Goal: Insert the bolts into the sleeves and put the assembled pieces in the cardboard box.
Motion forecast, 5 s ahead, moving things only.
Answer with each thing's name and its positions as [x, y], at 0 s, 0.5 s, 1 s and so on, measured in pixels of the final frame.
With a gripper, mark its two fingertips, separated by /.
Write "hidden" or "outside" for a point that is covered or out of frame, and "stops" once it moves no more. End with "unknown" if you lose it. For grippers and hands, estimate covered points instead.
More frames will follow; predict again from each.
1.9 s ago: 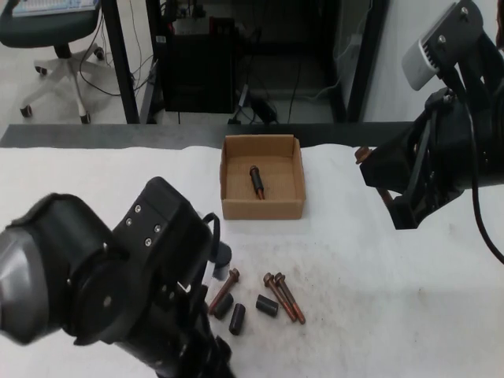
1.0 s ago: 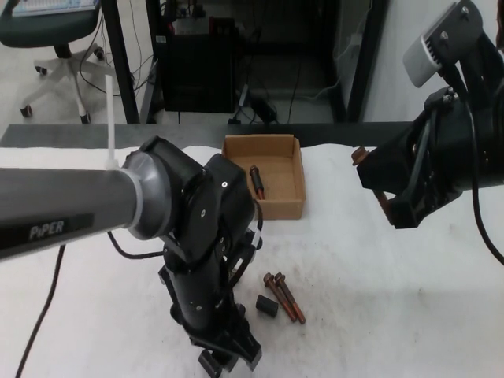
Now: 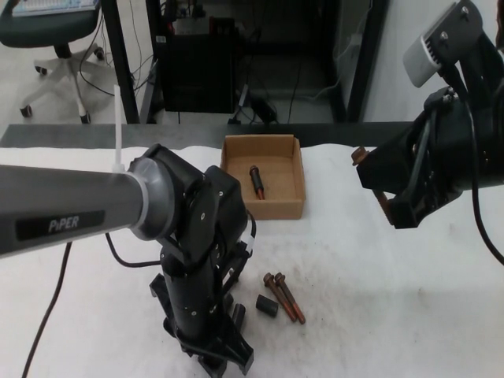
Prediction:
copper-colored bolt: [376, 187] [376, 187] [377, 187] [373, 192] [373, 194] [373, 194] [373, 194] [373, 195] [376, 206] stops
black sleeve: [210, 365] [209, 365] hidden hidden hidden hidden [221, 372] stops
left gripper: [190, 354]/[220, 376] [194, 359]/[213, 376] [189, 366]/[196, 376] [211, 364]/[211, 376] [221, 366]/[223, 376] [220, 367]/[230, 376] [242, 338]/[254, 347] [235, 310]/[274, 311] [208, 363]/[248, 349] [200, 369]/[240, 355] [203, 375]/[242, 370]
right gripper: [359, 177]/[370, 165] [359, 177]/[370, 165] [360, 177]/[371, 165] [357, 183]/[368, 170] [356, 184]/[367, 172] [356, 184]/[367, 172] [356, 184]/[367, 172] [357, 186]/[367, 173] [360, 198]/[370, 185] stops

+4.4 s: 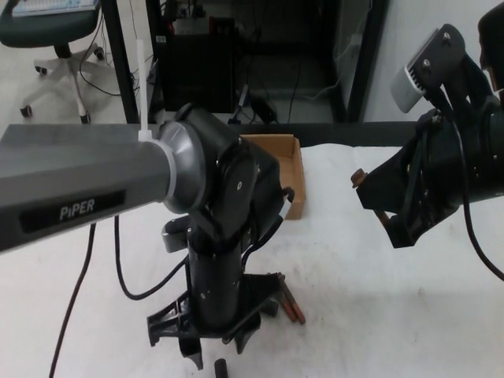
copper-colored bolt: [376, 206] [376, 206] [376, 206] [376, 206] [376, 206] [377, 205] [380, 203] [379, 184] [352, 100] [290, 48] [259, 80]
black sleeve: [221, 372] [221, 372] [221, 372] [221, 372] [223, 372] [224, 372] hidden hidden [242, 250] [227, 202] [253, 222]
left gripper: [200, 369]/[239, 353] [202, 374]/[242, 368] [205, 376]/[242, 376] [206, 376]/[238, 375] [208, 376]/[238, 375] [207, 365]/[236, 363] [204, 334]/[226, 336] [211, 299]/[227, 308] [246, 243]/[259, 266] [227, 193]/[247, 219] [255, 216]/[271, 241]
right gripper: [360, 198]/[370, 186] [360, 198]/[370, 186] [360, 198]/[370, 186] [360, 198]/[370, 186] [360, 198]/[370, 186] [361, 198]/[371, 185] [363, 195]/[374, 183] [363, 175]/[373, 162] [340, 81]/[348, 69] [280, 20]/[289, 11] [246, 59]/[255, 46]

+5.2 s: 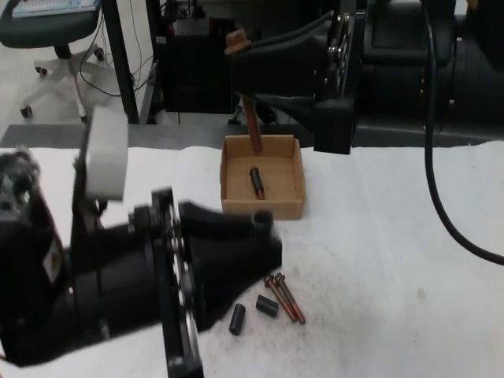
copper-colored bolt: [247, 92] [245, 94] [235, 94] [233, 83] [226, 76] [211, 80] [211, 84] [216, 89] [217, 107] [233, 164] [225, 193]
black sleeve: [264, 230] [250, 202] [247, 182] [243, 168] [239, 168] [237, 168] [237, 166] [237, 164] [231, 154] [231, 154] [223, 184]
left gripper: [265, 224]/[280, 250] [251, 195]/[266, 219] [249, 175]/[265, 198] [244, 161]/[261, 184] [242, 160]/[258, 182] [241, 161]/[257, 182] [241, 159]/[257, 180] [241, 156]/[257, 177] [234, 143]/[250, 162] [234, 143]/[250, 162] [227, 174]/[240, 191]
right gripper: [232, 75]/[242, 60] [232, 77]/[240, 61] [220, 77]/[230, 60] [216, 65]/[227, 48] [208, 57]/[221, 39] [194, 63]/[207, 43] [193, 69]/[207, 48] [196, 74]/[209, 53] [198, 92]/[212, 71] [198, 122]/[224, 80] [233, 102]/[256, 52]

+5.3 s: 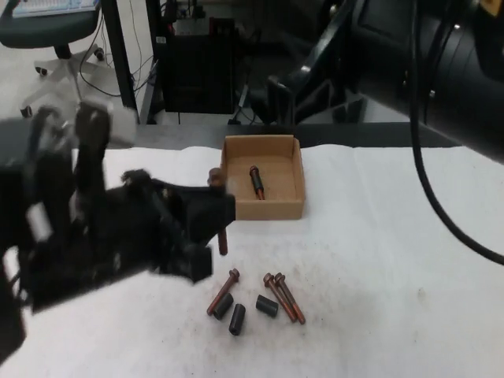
copper-colored bolt: [220, 211] [240, 193] [260, 174] [270, 174] [272, 184] stops
black sleeve: [219, 202] [240, 184] [260, 167] [270, 172] [271, 185] stops
left gripper: [224, 193]/[234, 209] [240, 180]/[251, 190] [256, 167]/[267, 171] [258, 158]/[276, 159] [254, 121]/[277, 122] [211, 110]/[234, 114] [149, 228]/[168, 250] [155, 319]/[166, 361] [162, 330]/[169, 367] [169, 340]/[172, 373] [169, 340]/[172, 373]
right gripper: [254, 91]/[276, 35] outside outside outside outside outside [343, 245]/[353, 217] [313, 238]/[326, 219] [300, 261]/[316, 249] [286, 284]/[305, 280] [285, 290]/[305, 286]

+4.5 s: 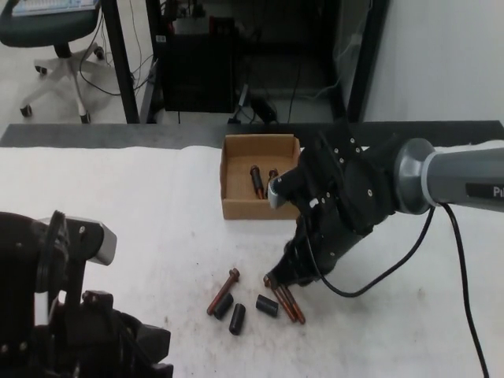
copper-colored bolt: [280, 297] [279, 298] [277, 300] [277, 301] [276, 301] [276, 302] [276, 302] [274, 305] [271, 309] stops
black sleeve: [267, 306] [267, 306] [267, 306] [267, 307] [266, 308] [266, 308] [266, 308] [264, 311] [262, 315] [258, 319] [256, 323]
left gripper: [169, 340]/[172, 373] [169, 340]/[172, 373] [169, 340]/[172, 373] [167, 339]/[171, 372] [166, 337]/[171, 371] [165, 336]/[171, 371] [165, 336]/[171, 371] [165, 337]/[171, 372] [164, 340]/[170, 373] [163, 345]/[169, 375] [161, 350]/[168, 376]
right gripper: [286, 284]/[305, 280] [285, 290]/[305, 286] [284, 295]/[305, 292] [283, 286]/[303, 282] [282, 277]/[301, 272] [283, 290]/[303, 286] [287, 307]/[307, 302] [287, 314]/[308, 309] [285, 319]/[307, 313] stops

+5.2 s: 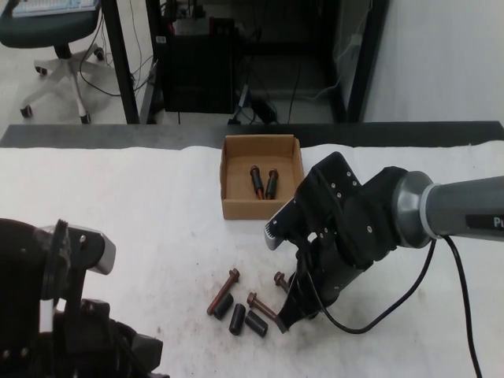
copper-colored bolt: [294, 294] [294, 292] [295, 291] [297, 284] [314, 214] [357, 175] [407, 147] [456, 118] [456, 118] [454, 125] [454, 132]
left gripper: [161, 350]/[168, 376] [161, 350]/[168, 376] [161, 350]/[168, 376] [161, 350]/[168, 376] [178, 347]/[178, 376] [212, 294]/[223, 308] [217, 285]/[234, 295] [213, 289]/[233, 300] [218, 309]/[235, 318] [218, 309]/[235, 319] [213, 309]/[228, 319]
right gripper: [287, 318]/[311, 313] [286, 302]/[304, 290] [285, 293]/[299, 280] [286, 282]/[297, 273] [302, 211]/[311, 202] [341, 166]/[352, 155] [390, 135]/[399, 122] [439, 105]/[446, 90] [438, 105]/[446, 90] [437, 111]/[445, 96] [436, 118]/[444, 103]

